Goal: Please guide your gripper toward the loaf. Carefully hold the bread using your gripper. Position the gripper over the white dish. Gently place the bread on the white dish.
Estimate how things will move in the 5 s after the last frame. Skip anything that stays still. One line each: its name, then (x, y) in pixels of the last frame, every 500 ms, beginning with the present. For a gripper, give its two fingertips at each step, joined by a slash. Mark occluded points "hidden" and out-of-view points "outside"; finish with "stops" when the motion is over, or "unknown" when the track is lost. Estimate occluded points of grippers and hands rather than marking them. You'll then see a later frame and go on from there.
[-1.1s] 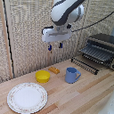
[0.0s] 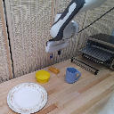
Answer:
golden brown bread loaf: (54, 70) (54, 70) (55, 70) (55, 70) (54, 69) (53, 67) (53, 60) (52, 50) (47, 45) (38, 53) (30, 65)
gripper: (60, 54)/(53, 57) (59, 60)/(52, 63) (59, 66)/(53, 69) (61, 69)/(55, 72) (60, 70)/(55, 72) (58, 68)/(54, 70) (59, 57)/(54, 59) (58, 48)/(53, 49) (51, 45)/(46, 47) (42, 50)/(36, 53) (34, 63)/(27, 66)

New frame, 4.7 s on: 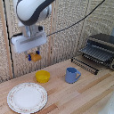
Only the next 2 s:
golden brown bread loaf: (34, 57) (28, 70) (27, 82) (28, 90) (29, 95)
gripper: (39, 55)/(32, 58) (33, 68)/(25, 71) (31, 81)/(24, 85) (32, 88)/(25, 92) (33, 95)/(26, 99)

